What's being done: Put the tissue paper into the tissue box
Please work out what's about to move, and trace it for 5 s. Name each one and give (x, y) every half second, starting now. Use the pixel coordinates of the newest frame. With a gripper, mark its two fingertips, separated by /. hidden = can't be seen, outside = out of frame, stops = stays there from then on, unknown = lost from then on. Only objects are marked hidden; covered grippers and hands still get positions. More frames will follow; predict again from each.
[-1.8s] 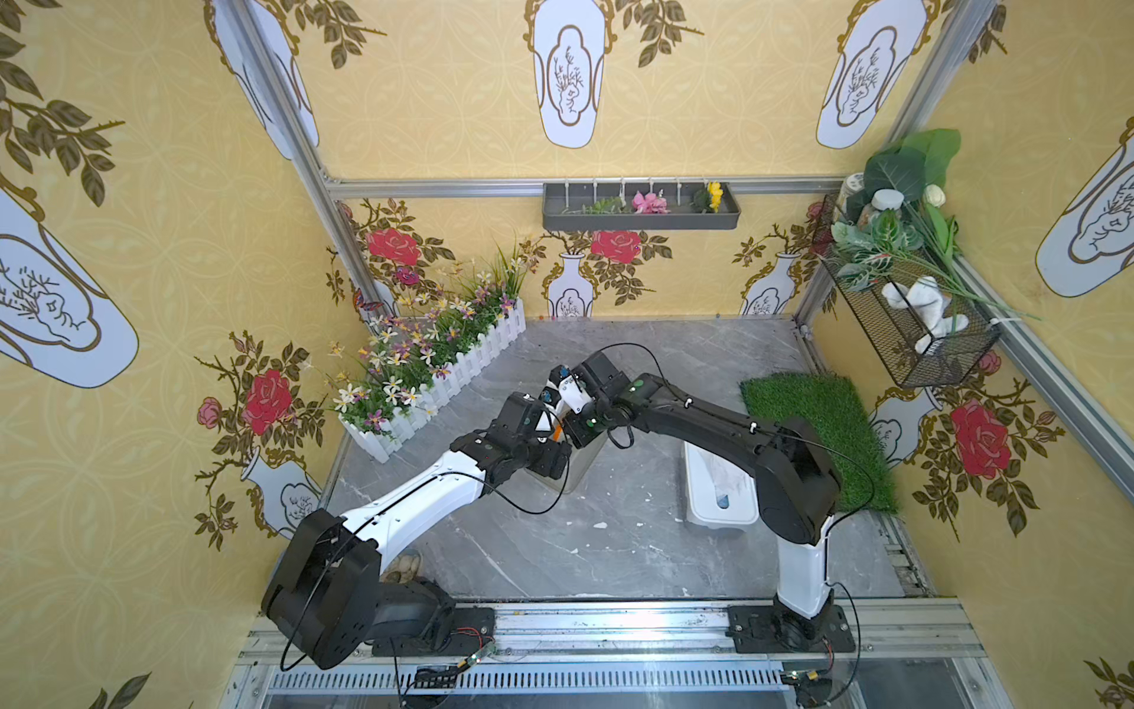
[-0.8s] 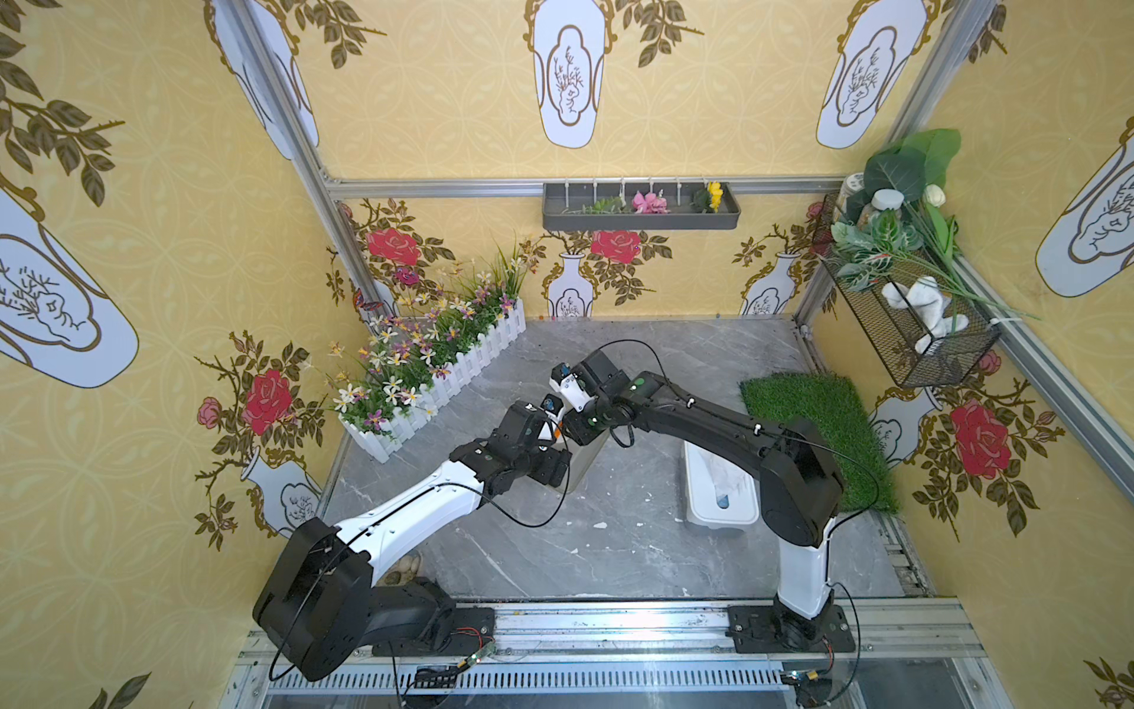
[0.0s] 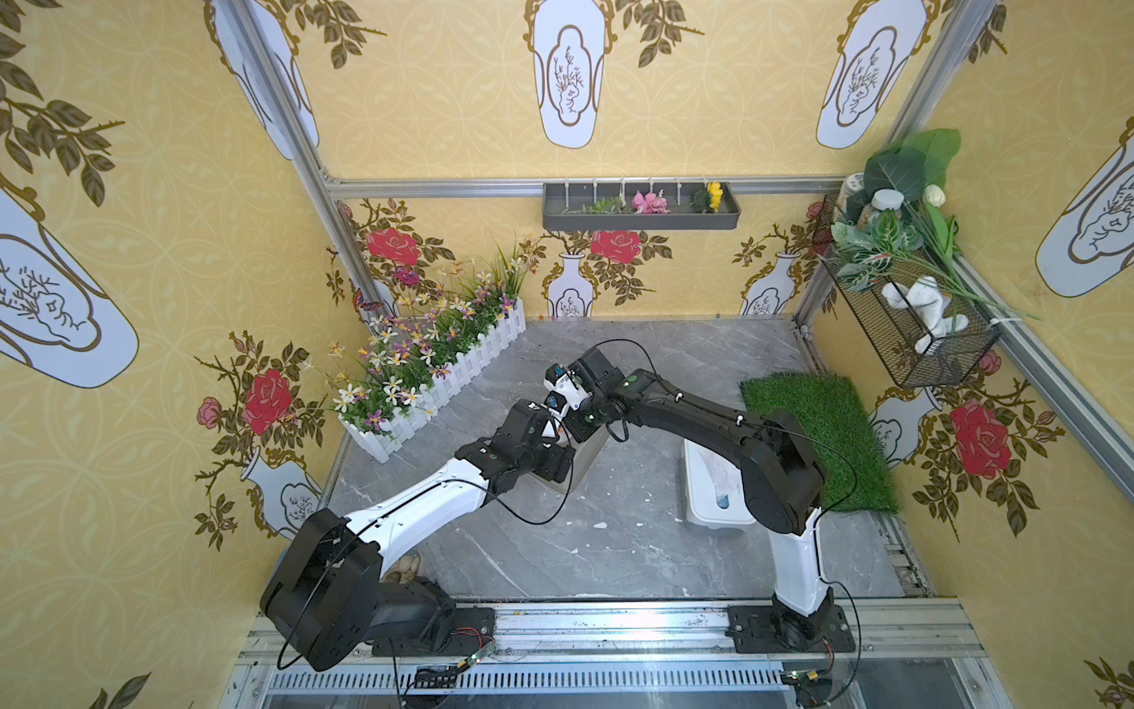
white tissue paper: (558, 429) (563, 427) (567, 425) (571, 424) (575, 420) (578, 418) hidden hidden (583, 413) stops
left gripper: (565, 479)/(572, 454) (572, 475)/(579, 450) (572, 470)/(581, 445) (576, 471)/(583, 447) (578, 467)/(586, 441) (581, 465)/(590, 440) (585, 466)/(594, 441) (585, 467)/(594, 443) (573, 481)/(584, 455) (556, 475)/(565, 449) (546, 454)/(551, 427)
right gripper: (571, 438)/(563, 425) (576, 434)/(569, 422) (579, 431)/(572, 418) (583, 432)/(576, 420) (585, 430)/(578, 418) (587, 427)/(580, 416) (588, 425)/(581, 415) (590, 427)/(582, 416) (590, 391)/(584, 379) (589, 382)/(583, 370) (588, 408)/(582, 393)

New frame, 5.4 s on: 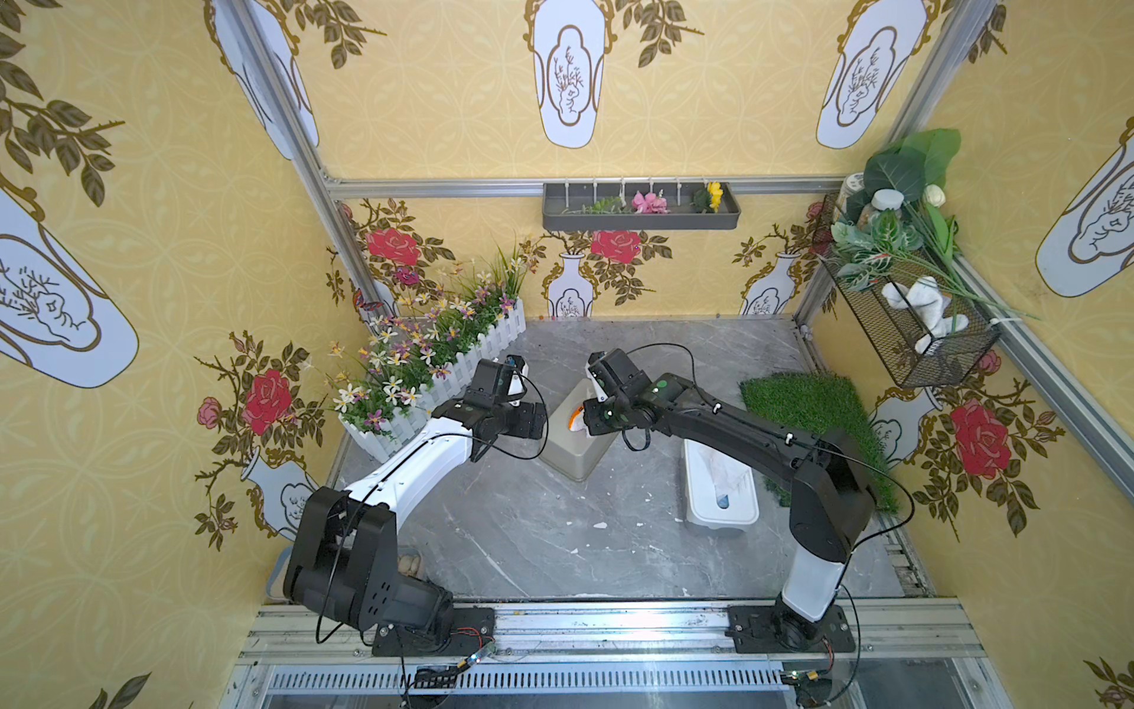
left gripper: (540, 436)/(544, 409) (548, 438)/(552, 413) (556, 443)/(562, 422) (567, 452)/(572, 430) (573, 454)/(578, 431) (574, 455)/(579, 432) (570, 458)/(574, 433) (563, 461)/(567, 434) stops

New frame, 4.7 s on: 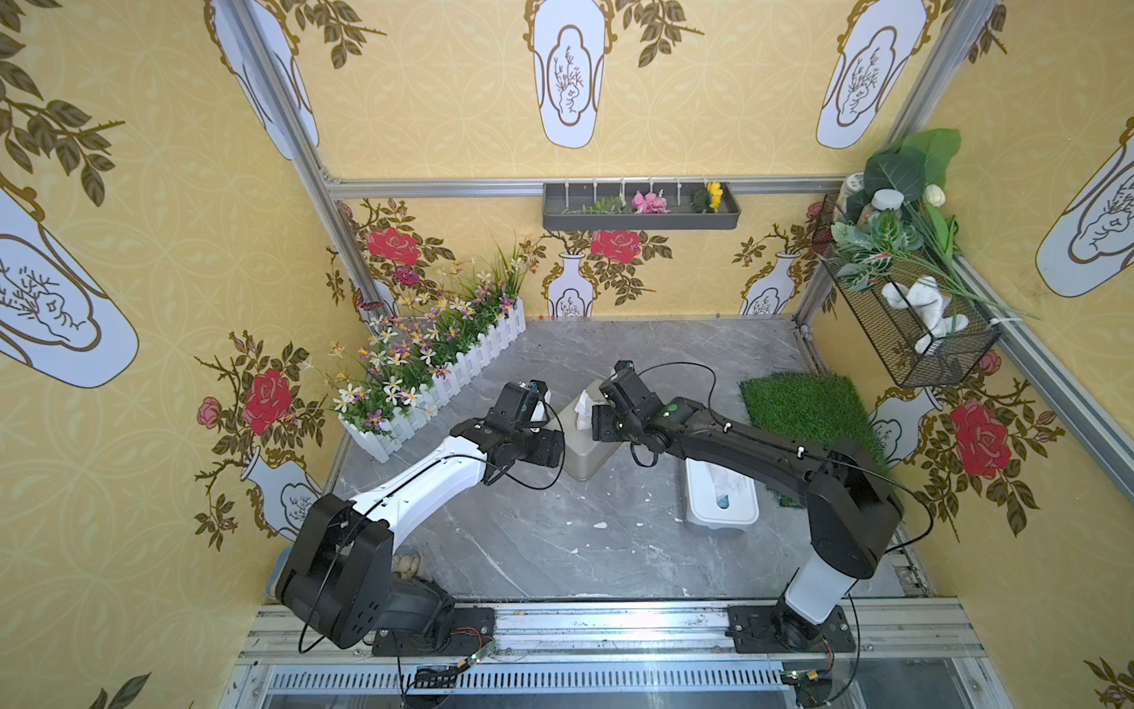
left gripper: (558, 464)/(563, 436) (558, 466)/(562, 436) (558, 466)/(562, 436) (558, 466)/(562, 436) (557, 467)/(561, 437) (556, 468)/(560, 438) (556, 468)/(560, 438) (556, 466)/(560, 436) (519, 441)/(515, 413) (475, 413)/(463, 388) (483, 415)/(470, 390)
right gripper: (594, 440)/(592, 408) (599, 431)/(597, 406) (599, 419)/(596, 398) (600, 428)/(597, 407) (595, 432)/(591, 411) (589, 441)/(586, 420) (599, 449)/(595, 425) (603, 467)/(600, 436) (678, 462)/(679, 435) (765, 449)/(771, 427) (733, 480)/(741, 452)

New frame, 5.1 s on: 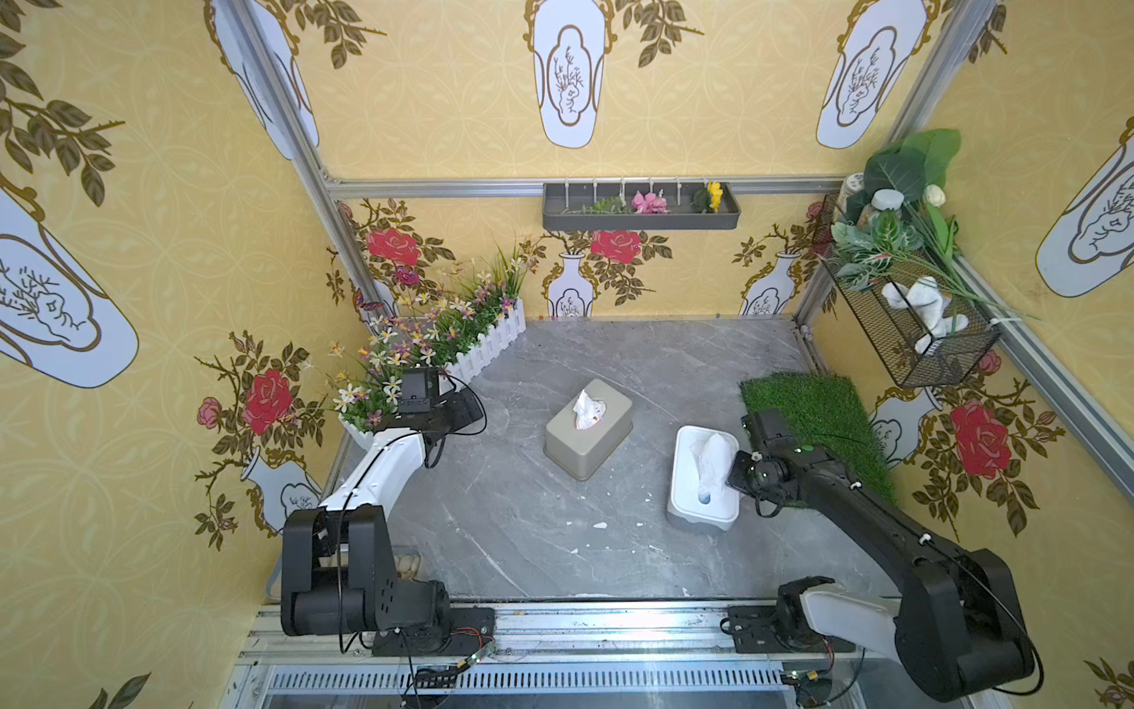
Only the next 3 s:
white tissue box: (705, 477) (659, 454) stops
left gripper: (484, 415)/(471, 390) (484, 422)/(470, 397) (471, 428)/(459, 403) (468, 449)/(457, 424) (470, 458)/(453, 429) stops
right gripper: (728, 484)/(737, 456) (698, 445)/(702, 417) (719, 441)/(726, 415) (725, 454)/(730, 428) stops

